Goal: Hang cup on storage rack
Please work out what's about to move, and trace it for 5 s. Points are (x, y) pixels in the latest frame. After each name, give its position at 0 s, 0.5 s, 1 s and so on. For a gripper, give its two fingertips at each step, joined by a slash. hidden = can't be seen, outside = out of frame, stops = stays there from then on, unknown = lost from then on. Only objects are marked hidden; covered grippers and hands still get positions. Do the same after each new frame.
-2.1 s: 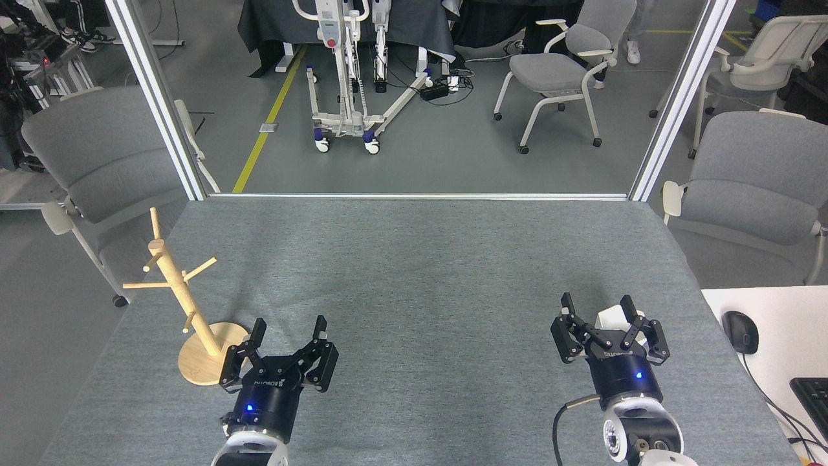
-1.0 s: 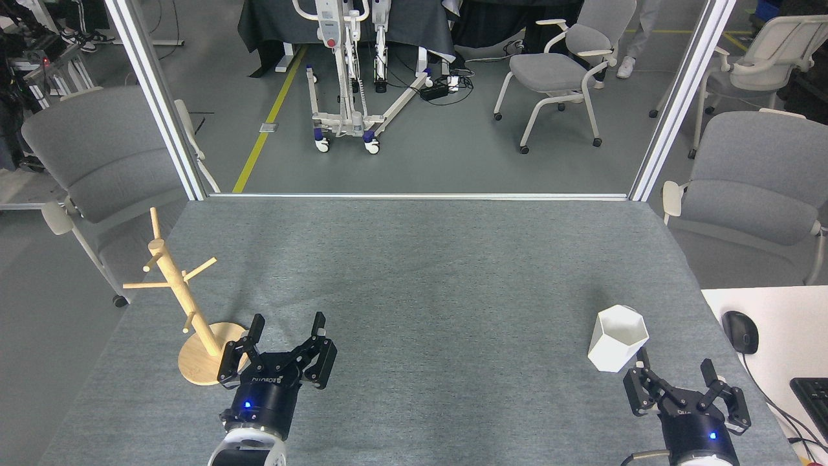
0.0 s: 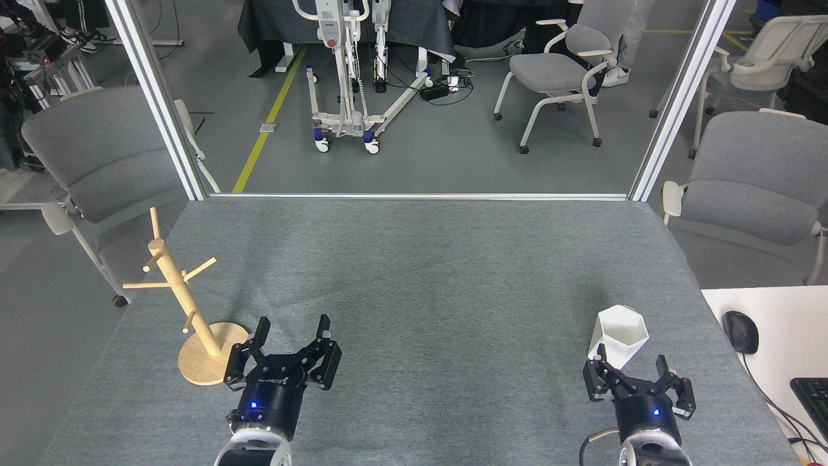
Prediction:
white hexagonal cup: (618, 338) (618, 338) (618, 338) (618, 338) (618, 338) (618, 338) (618, 338) (617, 338) (620, 326) (620, 271) (607, 215)
robot's left gripper: (260, 315)/(315, 311) (259, 315)/(314, 311) (259, 315)/(314, 311) (259, 316)/(313, 312) (259, 319)/(314, 316) (260, 320)/(314, 316) (260, 319)/(315, 315) (261, 317)/(315, 313) (261, 313)/(315, 309) (280, 318)/(334, 325) (382, 331)/(435, 362)
robot's right gripper: (656, 359)/(602, 351) (652, 360)/(598, 353) (645, 351)/(592, 345) (647, 347)/(595, 341) (647, 339)/(596, 333) (645, 334)/(595, 327) (642, 332)/(592, 326) (633, 330)/(598, 325) (626, 323)/(604, 320) (667, 244)/(642, 241) (614, 208)/(588, 202)

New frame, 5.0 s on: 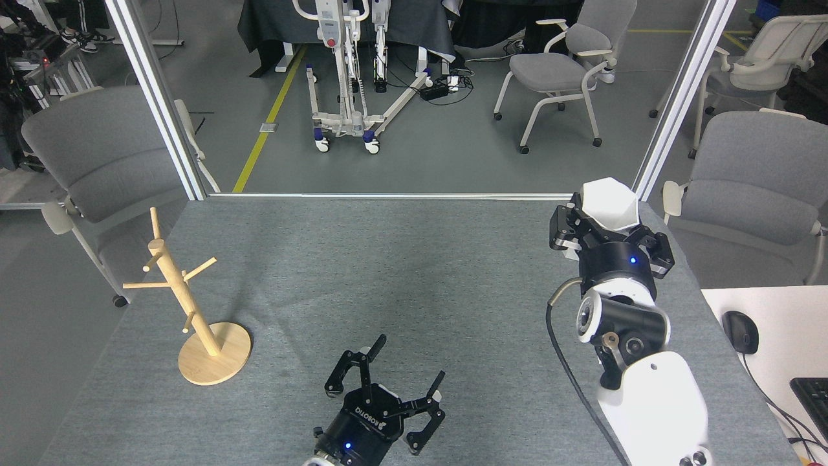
white hexagonal cup: (607, 215) (532, 243) (506, 266) (490, 277) (481, 284) (477, 289) (469, 308) (406, 352) (216, 387) (80, 356) (76, 307)
robot's left gripper: (382, 331)/(436, 362) (431, 287)/(480, 322) (452, 280)/(495, 319) (461, 268)/(503, 305) (489, 286)/(489, 286) (487, 287)/(487, 287) (485, 304)/(485, 304) (427, 354)/(427, 354) (209, 381)/(209, 381) (76, 346)/(76, 346) (78, 302)/(78, 302)
robot's right gripper: (614, 208)/(588, 202) (542, 237)/(516, 231) (517, 259)/(491, 255) (501, 270)/(476, 267) (491, 278)/(459, 274) (505, 273)/(445, 266) (507, 240)/(443, 230) (620, 185)/(558, 169) (672, 259)/(615, 258) (649, 311)/(593, 309) (643, 308)/(586, 306)

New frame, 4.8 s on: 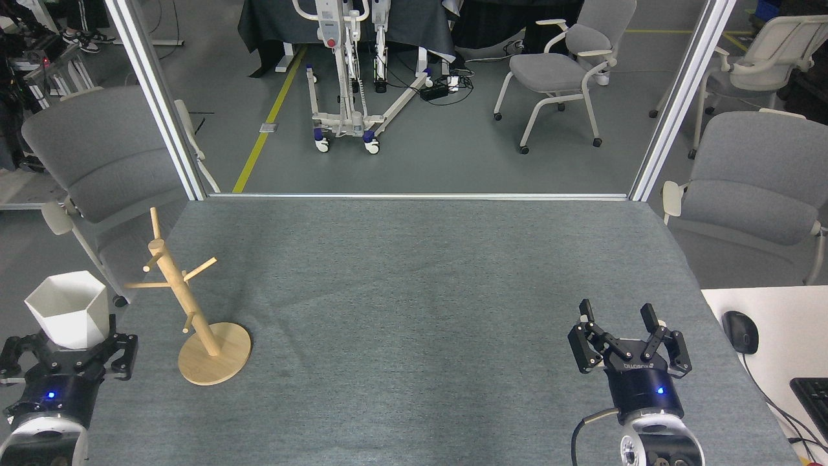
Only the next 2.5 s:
white hexagonal cup: (70, 311) (92, 299) (118, 302) (137, 310) (131, 324) (128, 333)
wooden cup rack: (190, 307) (190, 307) (190, 307) (188, 307) (179, 309) (173, 311)
robot's left gripper: (76, 305)/(76, 305) (96, 294)/(96, 294) (117, 295)/(117, 295) (107, 305)/(169, 313) (148, 340)/(206, 344) (228, 357)/(281, 359)

